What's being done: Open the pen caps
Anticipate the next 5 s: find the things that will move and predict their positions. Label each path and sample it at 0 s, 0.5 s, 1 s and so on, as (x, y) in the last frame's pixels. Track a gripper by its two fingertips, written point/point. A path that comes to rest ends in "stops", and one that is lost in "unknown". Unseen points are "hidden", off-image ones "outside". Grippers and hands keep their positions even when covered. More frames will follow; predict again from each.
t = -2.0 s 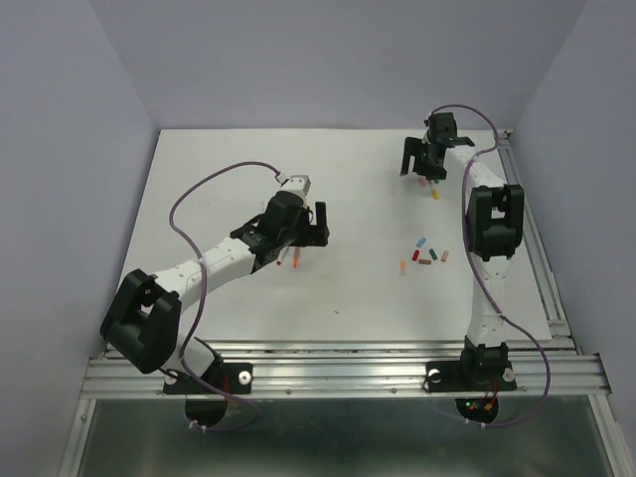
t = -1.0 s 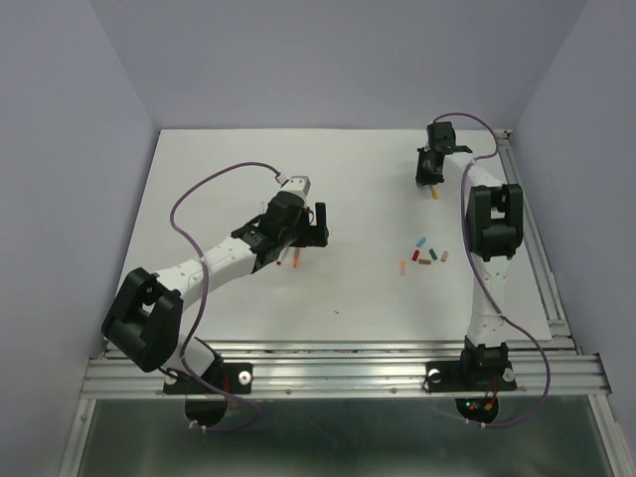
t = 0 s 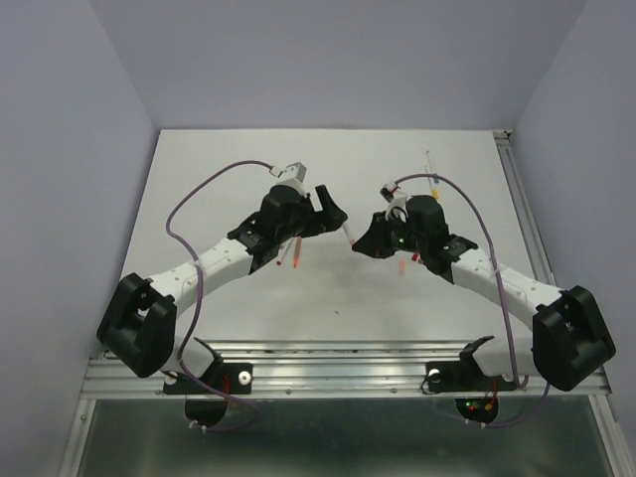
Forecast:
white pen body with pink tip: (342, 221) (337, 221) (333, 219) (325, 211) (320, 208) (304, 203) (259, 190) (298, 220) (303, 247) (303, 252) (303, 253)
pink pen cap: (352, 241) (347, 241) (340, 241) (335, 233) (332, 228) (331, 241) (336, 290) hidden hidden (417, 274) (417, 274)
robot's left gripper: (319, 220)/(346, 216) (335, 226)/(348, 223) (337, 225)/(339, 225) (329, 210)/(332, 209) (329, 213)/(331, 211) (325, 212)/(327, 210) (256, 180)/(258, 177) (311, 225)/(314, 224) (307, 250)/(310, 250) (297, 249)/(312, 248) (296, 239)/(327, 237)
robot's right gripper: (351, 247)/(353, 247) (345, 248)/(347, 247) (333, 262)/(333, 262) (341, 266)/(346, 264) (325, 240)/(335, 237) (327, 243)/(328, 243) (335, 290)/(337, 289) (391, 262)/(394, 262) (404, 264)/(410, 264) (394, 258)/(427, 263) (400, 200)/(431, 208)

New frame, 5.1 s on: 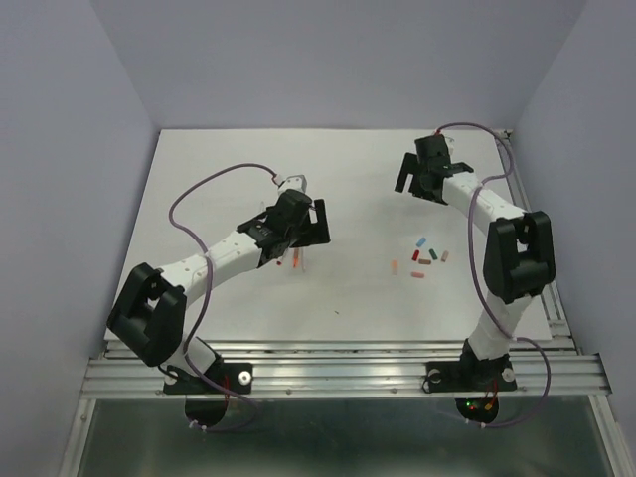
white pen body with yellow tip: hidden hidden hidden hidden (394, 198) (342, 221) (336, 221) (300, 211) (279, 187) (304, 208) (299, 206)
yellow pen cap: hidden (434, 194) (434, 194) (422, 201) (400, 214) (353, 241) (345, 244) (312, 231) (295, 206) (316, 228) (317, 235)
robot's left gripper: (296, 236)/(327, 233) (295, 234)/(326, 232) (295, 233)/(326, 231) (294, 231)/(325, 229) (297, 229)/(327, 225) (316, 221)/(343, 215) (341, 220)/(341, 220) (304, 212)/(306, 211) (281, 186)/(283, 184) (306, 208)/(309, 206) (307, 209)/(309, 207)
robot's right gripper: (404, 189)/(434, 198) (415, 186)/(441, 193) (422, 194)/(438, 198) (424, 196)/(427, 196) (401, 214)/(403, 214) (352, 244)/(354, 243) (340, 248)/(342, 248) (324, 309)/(325, 308) (317, 317)/(328, 309) (304, 252)/(331, 240) (310, 240)/(311, 239)

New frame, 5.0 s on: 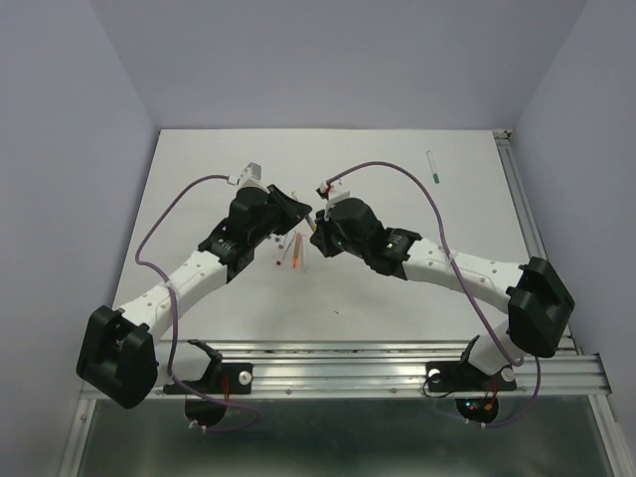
white pen body with yellow tip: (303, 208) (247, 178) (276, 195) (311, 234) (313, 248) stops
yellow pen cap: (314, 230) (353, 304) hidden hidden hidden (403, 273) stops
white pen body with green tip: (430, 163) (430, 163) (430, 163) (430, 163) (430, 163) (430, 163) hidden hidden hidden hidden (386, 204)
green pen cap: (436, 179) (436, 179) (436, 179) (436, 179) (436, 179) (436, 179) (436, 179) (436, 179) (431, 179) (422, 185) (391, 220)
robot's left gripper: (307, 209)/(309, 207) (248, 174)/(250, 171) (292, 200)/(295, 198) (314, 230)/(317, 230) (302, 238)/(322, 237) (303, 215)/(334, 213) (293, 224)/(323, 223) (293, 228)/(324, 228) (291, 227)/(322, 226) (289, 223)/(320, 222) (294, 222)/(324, 217)
robot's right gripper: (310, 240)/(311, 239) (347, 312)/(349, 311) (371, 276)/(374, 276) (399, 273)/(403, 274) (395, 275)/(414, 276) (388, 233)/(422, 238) (411, 165)/(439, 174) (417, 174)/(445, 181) (419, 173)/(436, 176) (422, 176)/(424, 177) (388, 223)/(391, 224)

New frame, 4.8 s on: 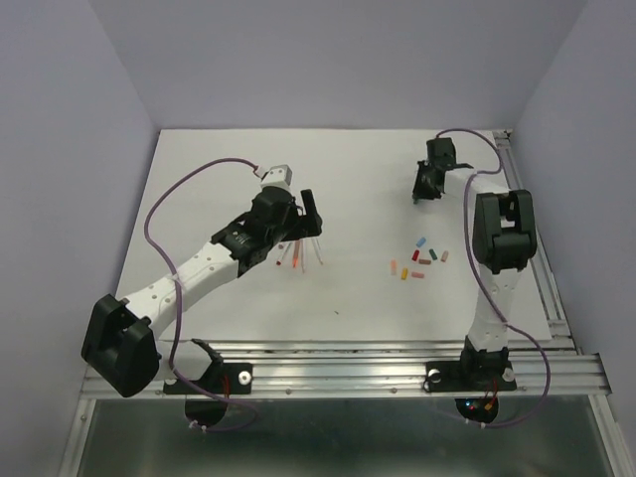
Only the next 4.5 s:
white pen body with green tip: (413, 185) (331, 241) (332, 231) (331, 227) (314, 214) (275, 184) (291, 217) (305, 257) (309, 259) (321, 252)
green pen cap: (415, 200) (343, 259) (343, 250) hidden hidden hidden hidden (384, 284) stops
robot's left gripper: (289, 223)/(320, 220) (314, 220)/(342, 214) (331, 220)/(344, 216) (338, 222)/(340, 221) (336, 219)/(338, 218) (280, 168)/(283, 166) (291, 199)/(294, 198) (304, 244)/(307, 243) (298, 244)/(308, 243) (280, 231)/(312, 227)
robot's right gripper: (412, 196)/(415, 196) (337, 252)/(339, 251) (335, 245)/(337, 244) (330, 247)/(342, 242) (330, 254)/(334, 252) (346, 282)/(347, 281) (370, 285)/(372, 285) (383, 282)/(394, 282) (372, 272)/(400, 273) (386, 251)/(419, 257)

